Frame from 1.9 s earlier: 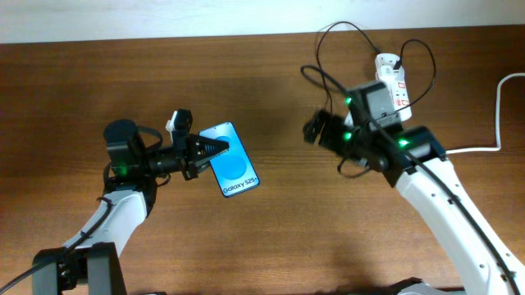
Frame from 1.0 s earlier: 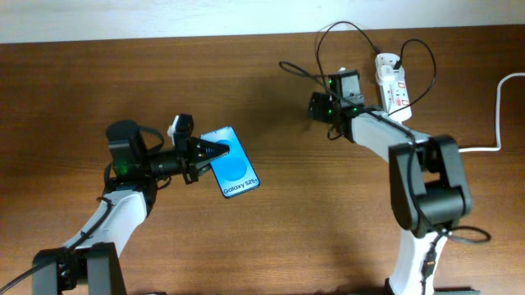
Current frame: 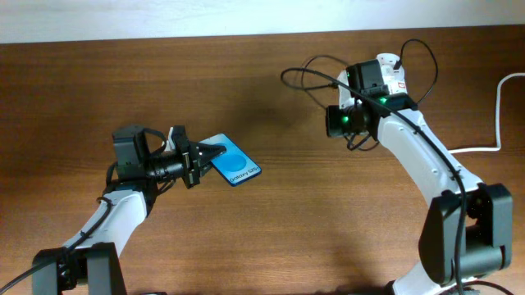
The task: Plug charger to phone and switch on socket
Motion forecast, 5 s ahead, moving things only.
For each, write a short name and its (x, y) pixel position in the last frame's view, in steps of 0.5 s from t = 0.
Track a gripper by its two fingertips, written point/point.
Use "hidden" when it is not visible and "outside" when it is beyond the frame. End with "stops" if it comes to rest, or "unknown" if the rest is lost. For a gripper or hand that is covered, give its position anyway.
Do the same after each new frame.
blue-screen smartphone: (230, 160) (230, 160) (230, 160) (230, 160) (230, 160) (230, 160) (230, 160) (230, 159) (230, 159) (226, 152) (224, 149)
black charger cable: (374, 99) (371, 118) (371, 119) (371, 119) (371, 120) (371, 120) (371, 120) (371, 120) (371, 122) (385, 140) (388, 154)
robot's left gripper: (225, 151)/(225, 150) (225, 151)/(225, 150) (225, 151)/(225, 150) (225, 151)/(225, 150) (225, 151)/(225, 150) (225, 151)/(225, 150) (225, 151)/(225, 150) (224, 150)/(224, 150) (224, 150)/(224, 150) (222, 145)/(222, 145) (219, 138)/(219, 137)
robot's right gripper: (333, 125)/(333, 125) (341, 168)/(355, 164) (319, 119)/(355, 120) (318, 79)/(336, 107) (317, 75)/(319, 103) (323, 92)/(324, 95) (321, 76)/(324, 99) (319, 78)/(320, 90) (314, 89)/(314, 89) (328, 126)/(328, 126) (323, 168)/(326, 168)

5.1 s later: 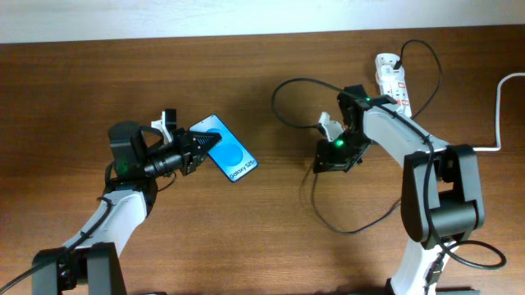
black charger cable: (388, 157) (387, 157) (387, 157) (387, 158) (387, 162) (383, 162) (372, 162) (360, 160) (354, 158) stops
robot's left gripper: (219, 138)/(219, 137) (220, 138)/(220, 138) (221, 139)/(221, 139) (221, 140)/(221, 139) (227, 147)/(227, 146) (228, 150)/(228, 149) (225, 136)/(225, 136) (225, 136)/(225, 136) (225, 133)/(224, 133) stops
robot's right gripper: (316, 171)/(323, 171) (312, 156)/(332, 161) (312, 162)/(320, 167) (313, 165)/(313, 165) (315, 191)/(315, 192) (310, 208)/(310, 208) (285, 219)/(285, 219) (266, 210)/(266, 210) (255, 207)/(255, 207) (253, 206)/(253, 206) (251, 205)/(252, 205)

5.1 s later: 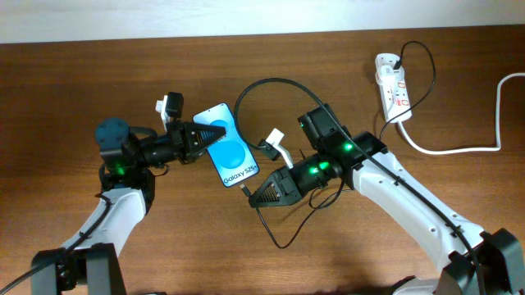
robot's right gripper: (251, 204)/(251, 204) (252, 204)/(252, 204) (254, 200)/(254, 200) (254, 201)/(254, 201) (254, 199)/(254, 199) (254, 200)/(254, 199) (255, 201)/(255, 201) (254, 200)/(254, 200) (254, 198)/(254, 198) (254, 196)/(254, 196) (250, 191)/(250, 191)

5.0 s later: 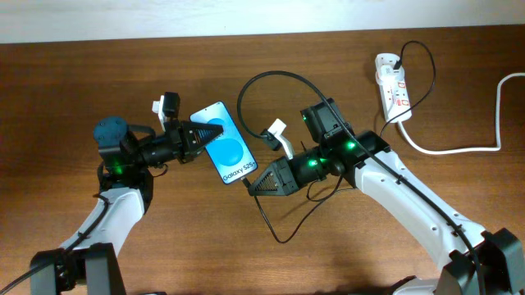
robot's left gripper: (222, 130)/(222, 130) (222, 130)/(222, 129) (227, 130)/(227, 130) (229, 133)/(229, 133) (230, 134)/(230, 134) (234, 141)/(234, 141) (230, 127)/(230, 127) stops
robot's right gripper: (250, 191)/(250, 191) (249, 189)/(249, 189) (250, 190)/(250, 190) (249, 191)/(249, 191) (249, 191)/(252, 191) (249, 194)/(257, 190) (255, 199)/(260, 198) (255, 195)/(257, 194) (255, 193)/(255, 193) (252, 187)/(252, 187) (249, 183)/(250, 183)

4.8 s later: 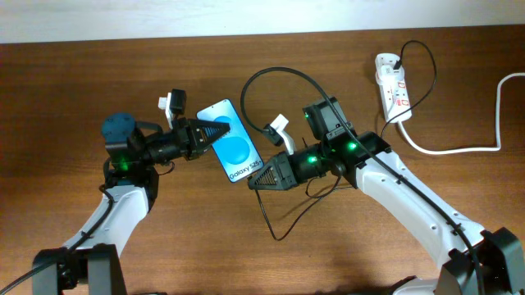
blue-screen smartphone: (231, 141) (231, 144) (235, 152) (237, 146) (242, 118) (246, 125) (261, 97) (263, 73) (250, 113) (244, 135) (247, 132)
black charger cable: (351, 152) (351, 153) (350, 158) (350, 157) (347, 148) (346, 150) (354, 141) (359, 129) (349, 144) (341, 151) (345, 150)
robot's left gripper: (229, 129)/(229, 128) (230, 130)/(230, 130) (241, 144)/(241, 144) (235, 137)/(235, 137) (244, 106)/(244, 106) (246, 117)/(246, 116) (266, 86)/(266, 86) (261, 51)/(261, 50) (251, 103)/(251, 103) (247, 126)/(247, 126) (250, 121)/(251, 121)
robot's right gripper: (250, 184)/(250, 184) (250, 185)/(250, 185) (250, 176)/(260, 177) (294, 139)/(304, 152) (299, 148)/(313, 159) (300, 151)/(314, 158) (300, 154)/(315, 163) (340, 144)/(355, 149) (364, 148)/(390, 154) (369, 154)/(400, 162) (368, 155)/(399, 169)

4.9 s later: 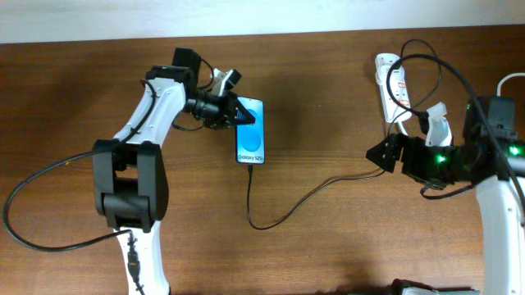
blue-screen smartphone: (249, 130) (239, 141) (241, 147) (238, 147) stops
robot's left gripper: (254, 120)/(254, 120) (243, 132)/(243, 132) (245, 138)/(246, 138) (237, 138)/(243, 136) (233, 141)/(246, 136) (229, 145)/(244, 139) (224, 146)/(242, 138) (214, 152)/(244, 138) (175, 132)/(220, 127) (106, 213)/(164, 203) (97, 259)/(151, 243)
robot's right gripper: (369, 155)/(400, 168) (367, 155)/(398, 169) (367, 155)/(398, 170) (367, 155)/(398, 169) (367, 155)/(398, 169) (367, 155)/(399, 169) (367, 155)/(399, 169) (367, 156)/(398, 170) (368, 165)/(401, 178) (379, 179)/(418, 186) (402, 159)/(422, 169)

